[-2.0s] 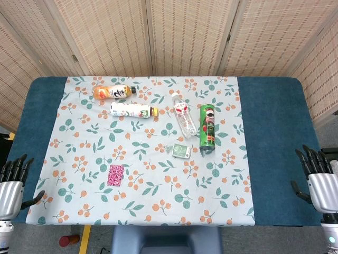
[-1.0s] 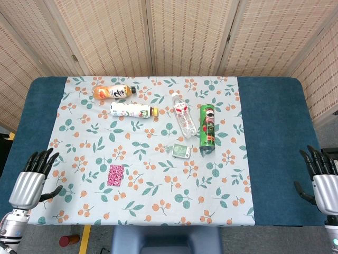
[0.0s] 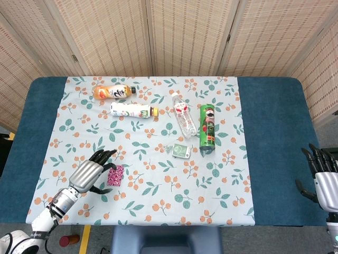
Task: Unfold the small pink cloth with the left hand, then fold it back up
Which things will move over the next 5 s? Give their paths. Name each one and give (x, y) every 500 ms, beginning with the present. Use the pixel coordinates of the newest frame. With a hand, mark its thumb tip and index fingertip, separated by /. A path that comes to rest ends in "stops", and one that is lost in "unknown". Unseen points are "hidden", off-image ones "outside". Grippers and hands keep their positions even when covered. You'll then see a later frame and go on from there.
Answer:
small pink patterned cloth: (115, 175) (115, 175) (115, 175) (115, 175) (114, 175) (107, 175) (102, 175) (107, 175) (108, 175) (107, 175) (103, 175)
left robot hand: (112, 189)/(116, 169) (119, 189)/(117, 171) (123, 189)/(119, 172) (125, 192)/(121, 174) (122, 192)/(118, 174) (111, 189)/(106, 173) (103, 189)/(97, 173) (113, 191)/(107, 172) (113, 191)/(108, 173) (112, 190)/(106, 173) (104, 188)/(98, 171)

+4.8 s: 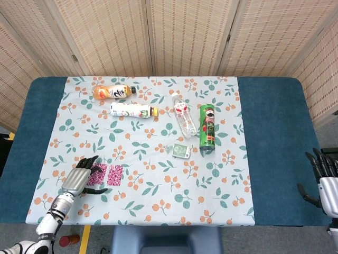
small pink patterned cloth: (104, 175) (101, 175) (99, 175) (98, 175) (98, 175) (98, 175) (98, 175) (98, 175) (98, 175) (97, 175) (94, 174)
left robot hand: (107, 189)/(101, 171) (100, 187)/(93, 171) (93, 186)/(86, 171) (87, 185)/(79, 170) (87, 185)/(87, 161) (99, 186)/(104, 161) (109, 189)/(114, 162) (115, 189)/(120, 164) (117, 188)/(121, 164) (114, 187)/(117, 166) (99, 186)/(103, 165)

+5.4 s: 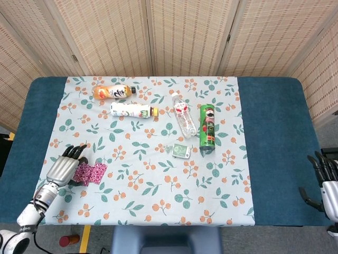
small pink patterned cloth: (90, 174) (89, 174) (89, 174) (90, 174) (90, 174) (93, 173) (95, 173) (97, 173) (97, 173) (100, 175) (100, 177)
left robot hand: (81, 184)/(87, 162) (81, 185)/(86, 164) (81, 186)/(86, 165) (83, 186)/(89, 165) (84, 187)/(89, 164) (90, 185)/(97, 161) (93, 185)/(101, 161) (96, 185)/(103, 161) (96, 184)/(102, 162) (97, 186)/(104, 164) (97, 188)/(104, 166)

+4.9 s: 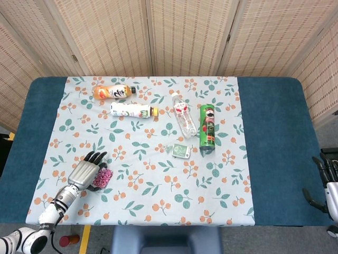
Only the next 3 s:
small pink patterned cloth: (102, 178) (90, 174) (83, 175) stops
left robot hand: (99, 188)/(107, 167) (90, 185)/(94, 163) (80, 186)/(83, 165) (82, 186)/(85, 163) (80, 183)/(82, 158) (68, 173)/(64, 147) (55, 181)/(46, 156)

